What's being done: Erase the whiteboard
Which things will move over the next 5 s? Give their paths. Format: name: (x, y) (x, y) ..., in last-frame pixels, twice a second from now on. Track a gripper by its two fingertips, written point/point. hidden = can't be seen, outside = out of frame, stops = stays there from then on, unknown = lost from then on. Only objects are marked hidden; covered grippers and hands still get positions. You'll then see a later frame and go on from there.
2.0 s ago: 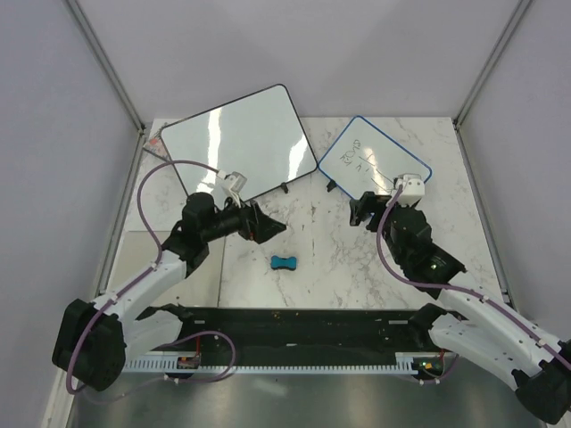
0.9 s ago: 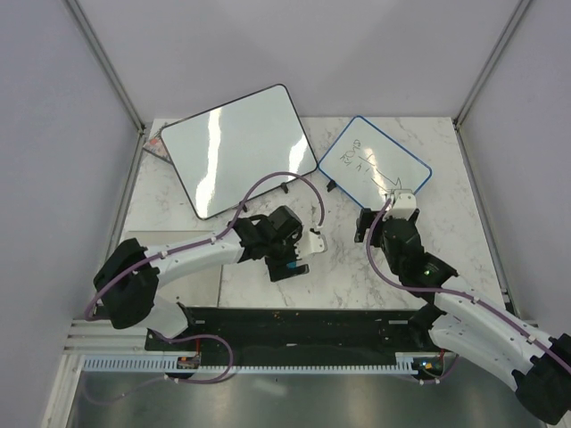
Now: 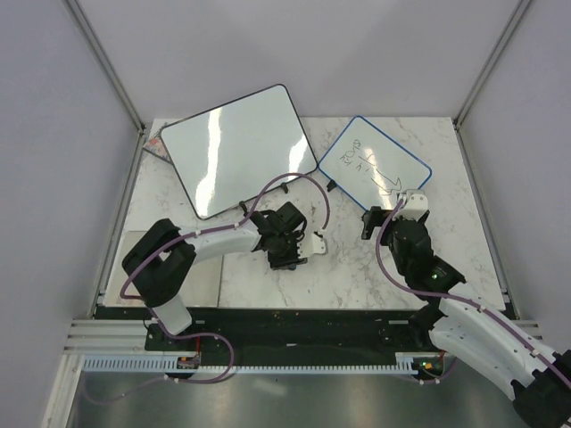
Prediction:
blue eraser: hidden hidden hidden hidden hidden hidden hidden hidden (362, 177) (380, 186) hidden
robot's left gripper: (285, 258)/(286, 268) (291, 247)/(291, 247) (311, 216)/(311, 216) (320, 209)/(320, 209) (321, 211)/(321, 212) (323, 211)/(323, 211) (326, 202)/(326, 203) (345, 181)/(345, 181) (357, 177)/(357, 177) (380, 177)/(380, 178) (390, 199)/(390, 199)
robot's right gripper: (366, 216)/(398, 217) (367, 218)/(397, 219) (396, 192)/(423, 200) (411, 172)/(433, 182) (423, 171)/(436, 184) (410, 169)/(419, 179) (410, 175)/(416, 181) (408, 180)/(411, 183) (405, 187)/(406, 188) stops

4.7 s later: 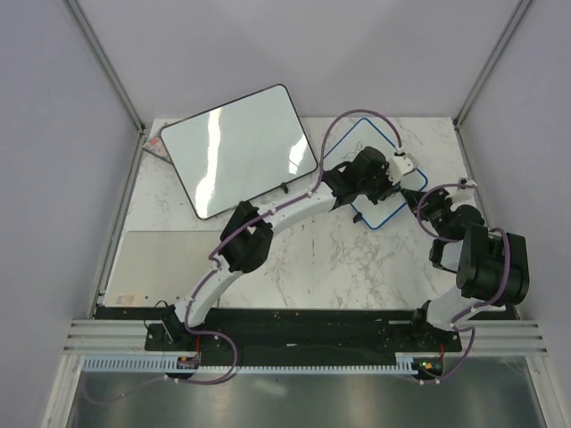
blue eraser: (390, 192) hidden (357, 172) hidden hidden hidden (369, 180) (386, 198) (377, 187) (357, 155) (369, 153)
robot's left gripper: (388, 190)/(389, 190) (389, 198)/(389, 198) (369, 181)/(369, 181) (364, 178)/(364, 178) (393, 202)/(393, 202) (376, 180)/(377, 180) (362, 173)/(362, 173) (397, 211)/(397, 211) (382, 190)/(383, 190) (347, 152)/(347, 152) (375, 161)/(376, 161)

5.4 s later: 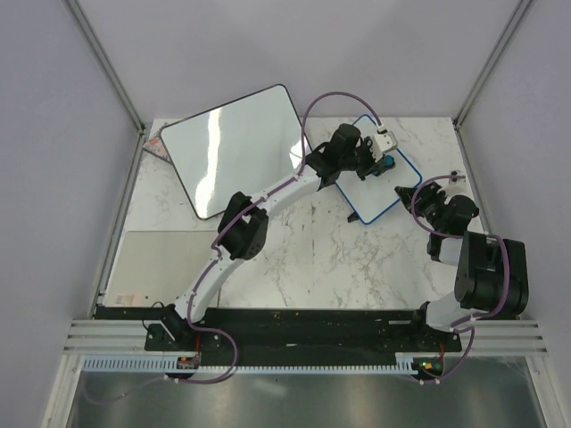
blue eraser: (384, 165) (353, 149) (356, 152) (363, 152) (356, 145) (362, 143) (366, 150) (357, 146) (353, 147) (372, 154) (371, 155)
robot's left gripper: (381, 165)/(382, 165) (337, 145)/(337, 145) (359, 159)/(359, 159) (363, 152)/(364, 153) (353, 147)/(353, 147) (364, 140)/(364, 140) (367, 150)/(368, 150) (354, 146)/(354, 146) (354, 149)/(354, 149) (375, 157)/(375, 157) (373, 154)/(373, 154)
robot's right gripper: (398, 189)/(399, 190) (397, 189)/(398, 190) (397, 189)/(398, 190) (397, 190)/(398, 191) (397, 201)/(398, 201) (394, 199)/(396, 200) (391, 201)/(393, 201) stops

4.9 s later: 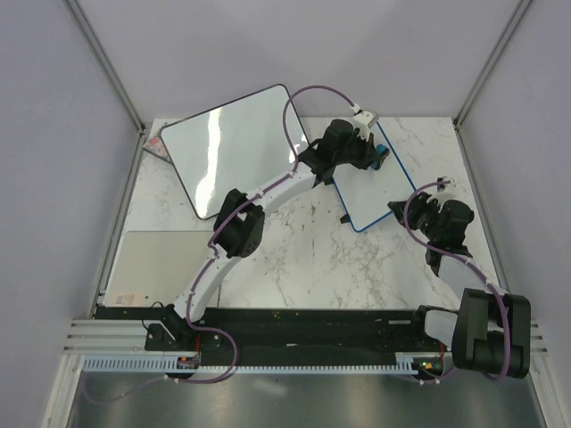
blue eraser: (380, 156) (340, 151) (344, 150) (359, 149) (362, 151) (347, 162) (341, 165) (361, 152) (358, 134) (347, 144) (355, 146)
robot's left gripper: (378, 157)/(378, 157) (340, 152)/(341, 152) (345, 151)/(345, 151) (362, 151)/(362, 151) (363, 149)/(363, 149) (345, 164)/(345, 164) (343, 165)/(343, 165) (361, 152)/(361, 152) (363, 129)/(363, 129) (346, 146)/(346, 146) (355, 148)/(355, 148)

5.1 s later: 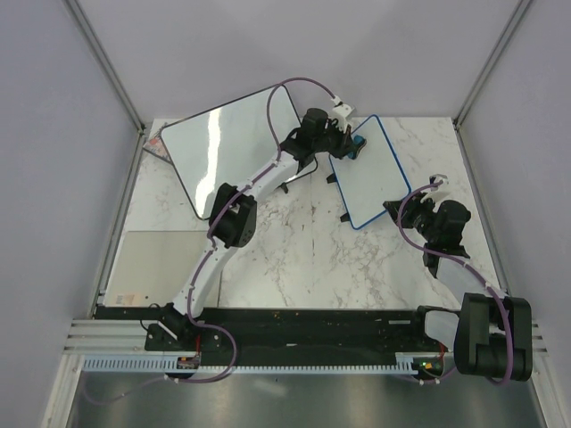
blue eraser: (356, 146) (368, 147) (348, 148) (355, 151) (360, 139) (360, 105) (364, 119) (364, 130) (362, 129) (364, 133) (365, 161)
robot's left gripper: (358, 148)/(358, 148) (368, 147)/(369, 148) (347, 145)/(348, 145) (359, 158)/(360, 158) (356, 136)/(356, 136) (360, 104)/(360, 104) (364, 121)/(364, 121) (363, 136)/(363, 136) (362, 127)/(362, 127) (366, 134)/(366, 134) (364, 164)/(364, 164)

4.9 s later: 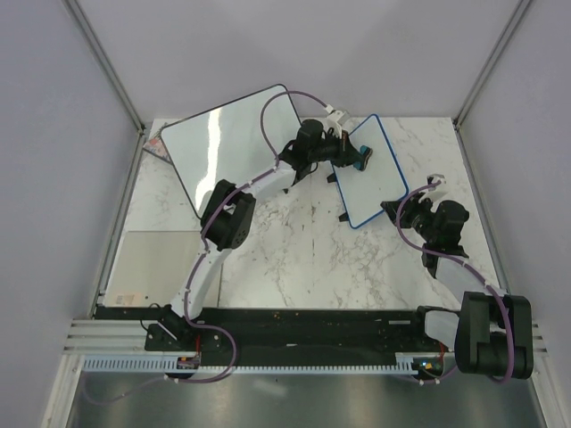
blue eraser: (363, 158) (377, 176) (388, 181) (365, 172) (331, 161) (304, 157) (299, 164) (298, 170) (298, 171) (295, 176) (297, 182)
small blue-framed whiteboard: (368, 171) (368, 171) (368, 171) (367, 171) (367, 170) (368, 171) (370, 170) (370, 167) (371, 170) (371, 178) (373, 184)
robot's left gripper: (364, 158)/(364, 158) (379, 184)/(379, 184) (388, 183)/(388, 183) (379, 163)/(379, 163) (322, 157)/(322, 157) (304, 158)/(304, 158) (298, 164)/(298, 164) (297, 169)/(297, 169) (297, 170)/(298, 170) (295, 176)/(295, 176) (297, 179)/(297, 179)
robot's right gripper: (383, 204)/(385, 204) (384, 204)/(385, 204) (384, 204)/(386, 204) (383, 203)/(385, 203) (381, 203)/(383, 204) (381, 205)/(382, 205) (380, 211)/(382, 211) (378, 204)/(380, 204) (378, 208)/(380, 208) (377, 217)/(379, 217) (376, 226)/(377, 227)

